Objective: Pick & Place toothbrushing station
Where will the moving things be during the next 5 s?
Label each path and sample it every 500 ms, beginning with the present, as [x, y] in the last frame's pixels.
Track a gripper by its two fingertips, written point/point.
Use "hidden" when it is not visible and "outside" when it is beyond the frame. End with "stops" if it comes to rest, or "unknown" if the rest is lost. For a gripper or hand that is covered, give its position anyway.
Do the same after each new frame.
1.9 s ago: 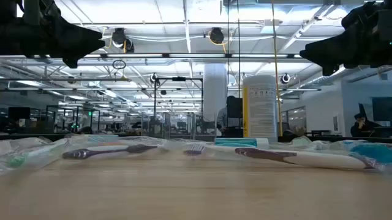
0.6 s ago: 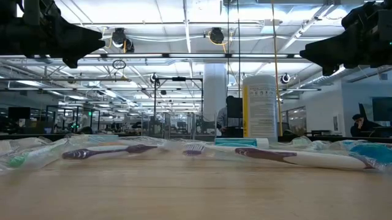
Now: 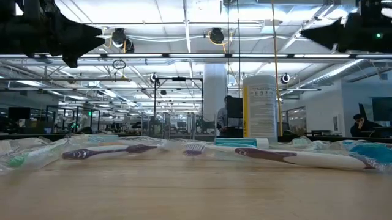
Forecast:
wrapped orange toothbrush: [77, 142] [77, 142] [77, 142] [77, 142] [77, 142] [77, 142] [83, 137] [98, 115] [128, 84] [157, 79] [161, 81]
robot's left gripper: [105, 39]/[102, 30] [105, 41]/[104, 31] [100, 100]/[103, 97] [102, 96]/[104, 96] [76, 128]/[78, 131] [67, 139]/[68, 143] [71, 140]/[71, 140] [110, 94]/[110, 94] [156, 39]/[156, 39] [163, 50]/[163, 50] [165, 49]/[165, 49]
robot's right gripper: [303, 32]/[305, 33] [310, 21]/[313, 22] [304, 33]/[307, 33] [305, 32]/[307, 33] [304, 34]/[307, 34] stops

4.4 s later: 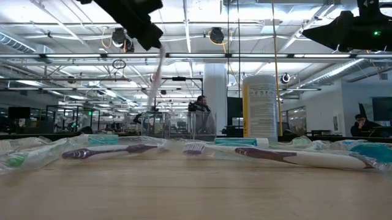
wrapped orange toothbrush: [156, 78] [160, 80] [164, 82] [167, 84] [165, 83] [162, 94] [160, 101] [159, 107] [158, 111] stops
robot's left gripper: [162, 46]/[162, 46] [165, 54]/[165, 54] [164, 52]/[164, 52] [159, 51]/[159, 51] [159, 50]/[159, 50] [158, 62]/[158, 62] [157, 72]/[158, 72] [152, 73]/[157, 75] [153, 74]/[158, 75] [154, 73]/[160, 74] [154, 76]/[160, 77]
robot's right gripper: [304, 35]/[306, 37] [304, 35]/[306, 37] [304, 35]/[306, 37] [304, 35]/[306, 37] [304, 35]/[306, 37] [304, 35]/[306, 37] [304, 35]/[306, 37] [304, 35]/[306, 37] [304, 34]/[306, 37] [286, 58]/[287, 60] [288, 106]/[290, 107]

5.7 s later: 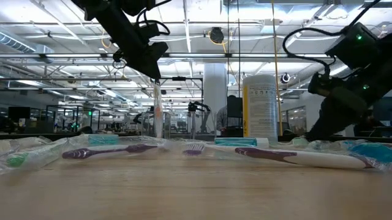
wrapped green toothbrush: [281, 144] [280, 144] [278, 144] [278, 144] [278, 144] [278, 144] [277, 144] [274, 144] [261, 141] [247, 136] [240, 131]
robot's left gripper: [154, 77]/[160, 77] [154, 77]/[160, 77] [154, 77]/[160, 77] [154, 77]/[160, 77] [154, 77]/[160, 77] [154, 77]/[160, 77] [154, 77]/[160, 77] [154, 77]/[160, 77] [154, 76]/[160, 77] [176, 68]/[181, 65] [223, 79]/[227, 73]
robot's right gripper: [305, 132]/[305, 133] [315, 144]/[314, 144] [309, 139]/[309, 139] [307, 137]/[307, 137] [300, 129]/[300, 129] [306, 135]/[305, 135] [303, 140]/[304, 140] [301, 146]/[301, 145] [295, 142]/[295, 142] [288, 133]/[288, 133] [281, 123]/[281, 123]

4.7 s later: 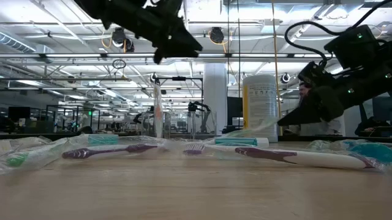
wrapped green toothbrush: [241, 133] [239, 130] [236, 127] [235, 122] [229, 114] [228, 103] [226, 62] [222, 38] [219, 36] [216, 35] [214, 41]
robot's left gripper: [200, 56]/[203, 50] [225, 98]/[229, 93] [222, 124]/[227, 121] [222, 127]/[227, 124] [225, 126]/[226, 125] [228, 117]/[229, 117] [228, 58]/[229, 57] [226, 50]/[227, 48] [225, 46]/[225, 45] [226, 44]/[226, 43] [224, 51]/[224, 49]
robot's right gripper: [283, 125]/[283, 125] [278, 120]/[278, 120] [274, 109]/[274, 109] [270, 99]/[270, 99] [260, 88]/[260, 88] [260, 87]/[260, 88] [255, 48]/[254, 52] [222, 32]/[221, 40] [222, 28]/[221, 36] [211, 23]/[212, 31] [211, 31]/[211, 32]

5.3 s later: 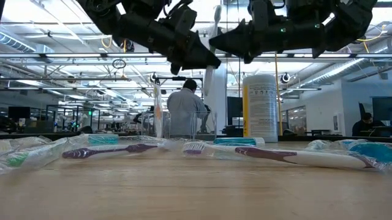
wrapped green toothbrush: [213, 50] [213, 52] [212, 71] [209, 104] [200, 110] [196, 111] [195, 109] stops
robot's left gripper: [217, 66]/[219, 63] [202, 83]/[210, 79] [201, 81]/[210, 76] [201, 82]/[209, 77] [199, 84]/[207, 80] [199, 85]/[207, 81] [196, 86]/[203, 84] [152, 77]/[158, 70] [100, 91]/[107, 83] [41, 108]/[48, 104] outside/[6, 138]
robot's right gripper: [211, 44]/[211, 45] [212, 46]/[212, 46] [210, 75]/[210, 75] [210, 100]/[211, 100] [209, 99]/[212, 100] [209, 99]/[212, 100] [219, 96]/[221, 96] [224, 92]/[226, 92] stops

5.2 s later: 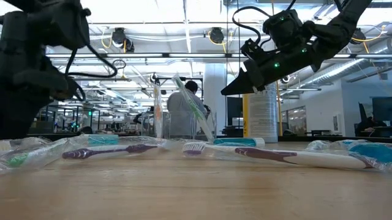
wrapped orange toothbrush: [15, 147] [15, 147] [18, 146] [52, 127] [108, 92] [147, 67] [153, 60] [153, 80] [153, 93] [153, 100] [154, 105]
robot's left gripper: outside/[10, 145] [5, 150]/[11, 150] [15, 150]/[16, 150] [78, 120]/[79, 120] [140, 78]/[140, 78] [167, 42]/[167, 42] [159, 40]/[159, 40] [153, 61]/[154, 61] [155, 72]/[156, 72] [155, 87]/[156, 87] [158, 93]/[160, 93]

